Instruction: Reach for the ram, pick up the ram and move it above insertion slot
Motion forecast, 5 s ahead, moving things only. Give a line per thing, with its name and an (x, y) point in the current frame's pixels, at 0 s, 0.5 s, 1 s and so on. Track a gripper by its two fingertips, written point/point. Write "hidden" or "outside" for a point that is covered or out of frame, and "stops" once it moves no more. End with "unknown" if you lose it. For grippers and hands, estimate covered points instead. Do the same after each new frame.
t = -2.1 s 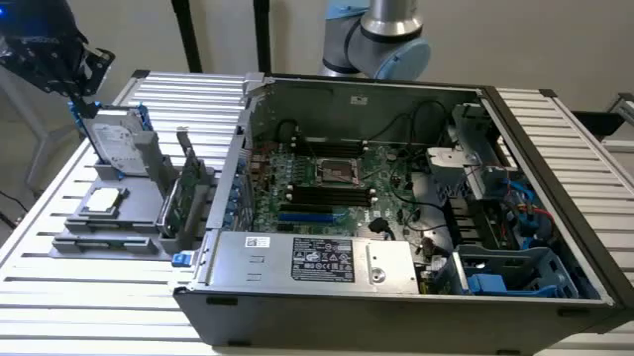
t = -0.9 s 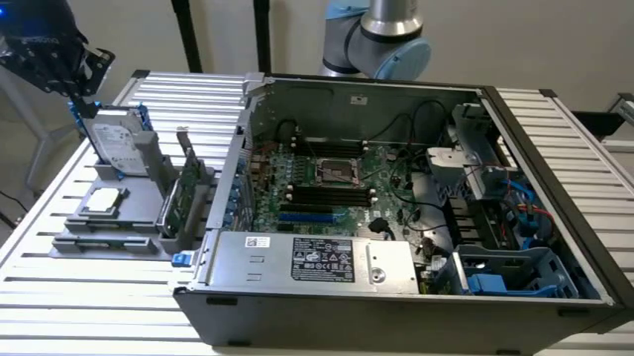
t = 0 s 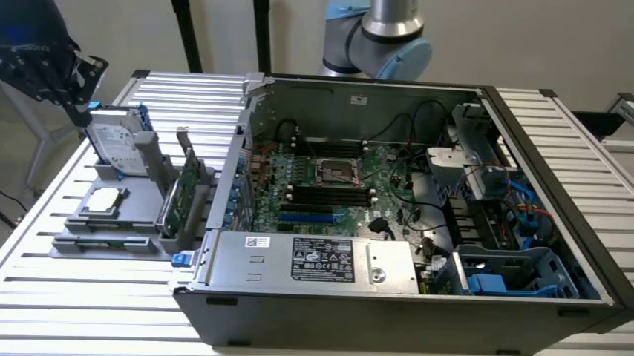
gripper: (88, 121)/(88, 121) (80, 132)/(80, 132) (72, 143)/(71, 143) (66, 154)/(65, 154) stops

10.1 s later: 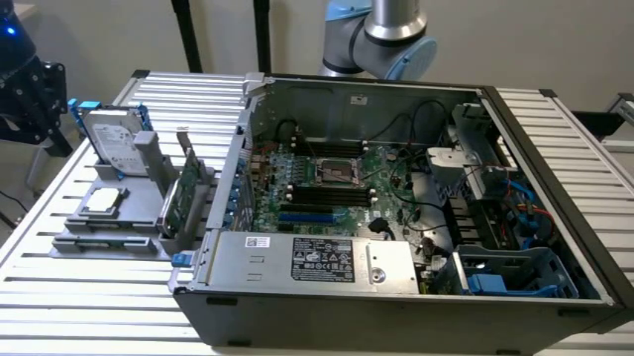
gripper: (65, 155)/(65, 155) (65, 155)/(65, 155) (65, 155)/(65, 155) (67, 152)/(63, 158) (70, 147)/(59, 163) (72, 150)/(59, 169) (74, 159)/(60, 178) (76, 166)/(63, 185) (79, 172)/(66, 191) (81, 178)/(69, 198) (83, 184)/(72, 204)

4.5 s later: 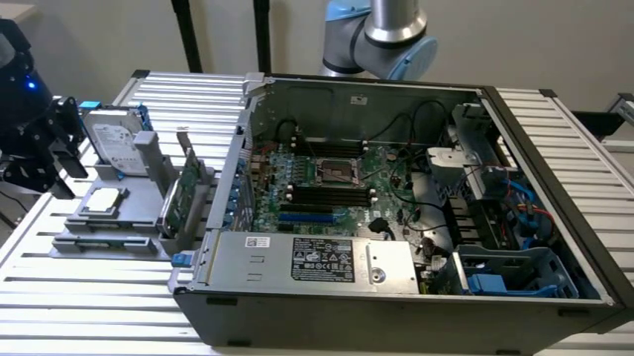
gripper: (81, 178)/(69, 198) (83, 184)/(72, 204) (86, 189)/(74, 209) (88, 195)/(77, 215) (90, 200)/(80, 220) (92, 205)/(83, 224) (95, 209)/(86, 229) (97, 213)/(88, 233) (99, 218)/(91, 238) (102, 222)/(94, 242) (105, 225)/(97, 245)

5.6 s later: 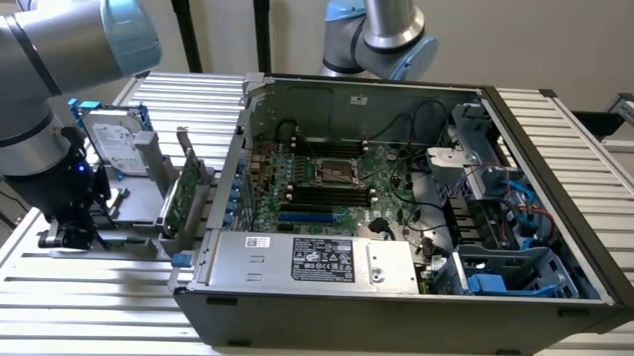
gripper: (108, 230)/(100, 249) (110, 233)/(103, 252) (111, 235)/(104, 254) (110, 239)/(106, 250) stops

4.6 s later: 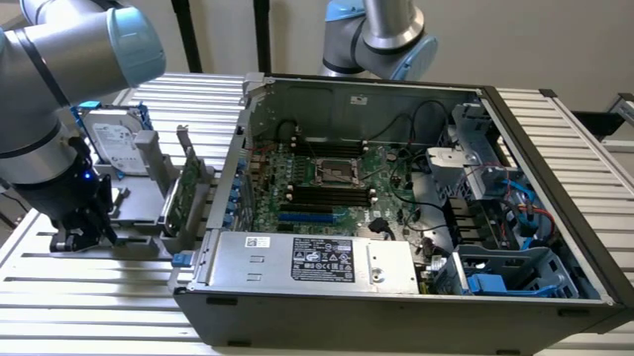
green RAM stick: (104, 242) (105, 242) (105, 241) (105, 240) (105, 240) (104, 239) (102, 237) (99, 235) (96, 231) (89, 225) (81, 217)
gripper: (109, 243)/(109, 244) (110, 243)/(110, 244) (111, 243)/(110, 244) (111, 242)/(110, 244) (111, 241)/(110, 243) (111, 241)/(110, 242) (110, 240)/(109, 241) (109, 238)/(108, 239) (107, 235)/(106, 237) (102, 229)/(102, 231) (96, 220)/(95, 222)

